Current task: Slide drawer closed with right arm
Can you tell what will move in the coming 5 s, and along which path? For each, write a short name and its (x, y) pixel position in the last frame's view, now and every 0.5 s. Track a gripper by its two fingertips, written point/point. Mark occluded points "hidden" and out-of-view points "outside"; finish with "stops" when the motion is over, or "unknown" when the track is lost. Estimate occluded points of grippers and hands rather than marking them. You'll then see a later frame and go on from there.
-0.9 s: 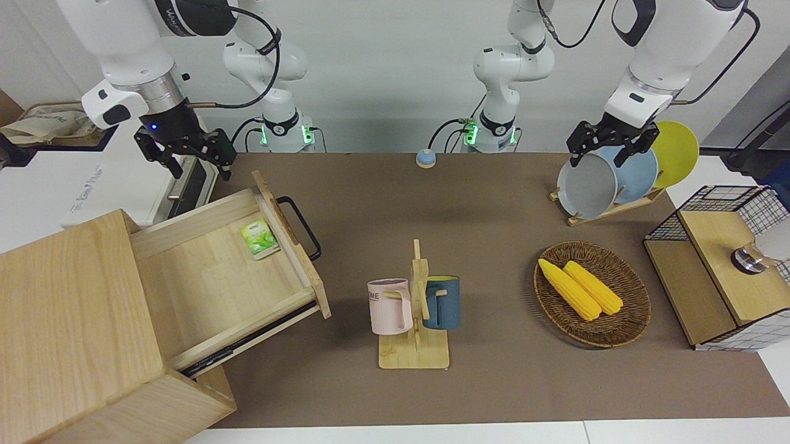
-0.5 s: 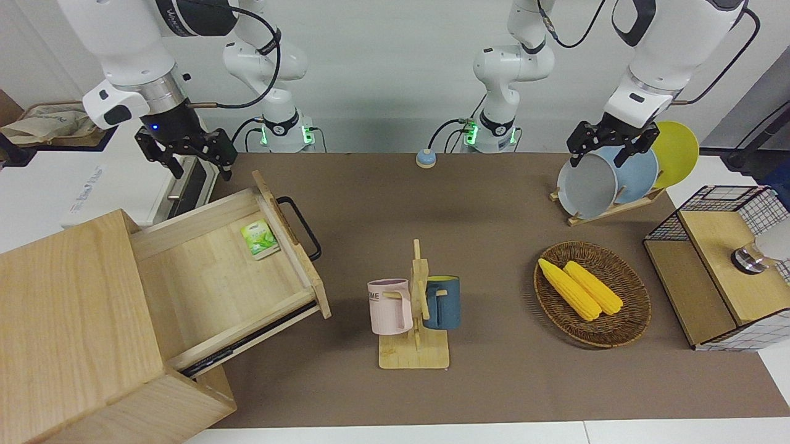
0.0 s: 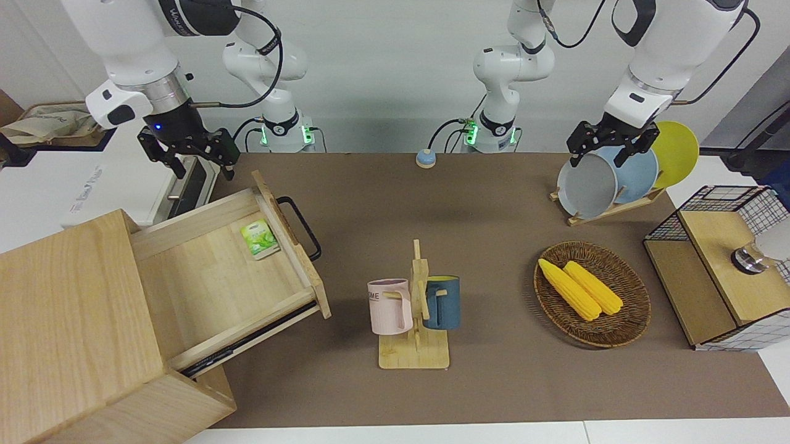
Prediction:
robot's right gripper: (184, 175)/(229, 177) (183, 174)/(227, 176) (194, 178)/(209, 179) (202, 179)/(202, 179) (221, 156)/(222, 156) (257, 141)/(258, 141) (315, 160)/(316, 160) (341, 198)/(341, 198) (345, 215)/(345, 216) (333, 224)/(333, 225) (322, 238)/(322, 238)

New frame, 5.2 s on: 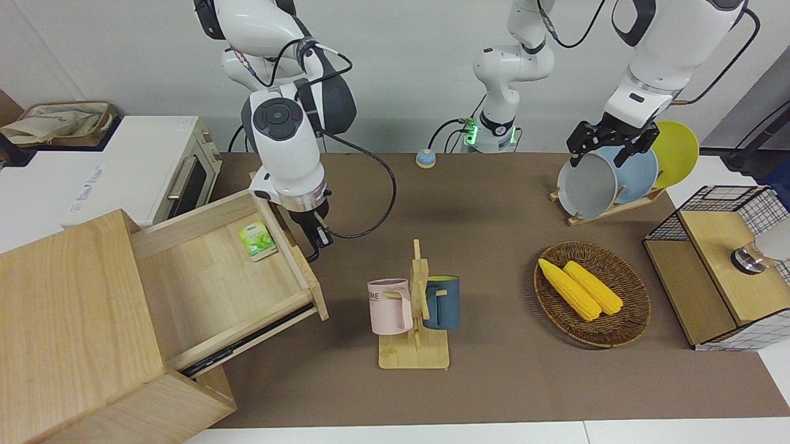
wooden drawer with black handle: (220, 280) (191, 294) (162, 309) (134, 323) (108, 336) (97, 341) stops
robot's right gripper: (321, 242)/(321, 242) (299, 251)/(299, 251) (267, 258)/(267, 259) (236, 266)/(237, 267) (213, 274)/(213, 274) (201, 276)/(201, 277) (198, 277)/(198, 277) (198, 277)/(198, 277) (229, 262)/(229, 262) (256, 199)/(256, 199) (248, 164)/(249, 164)

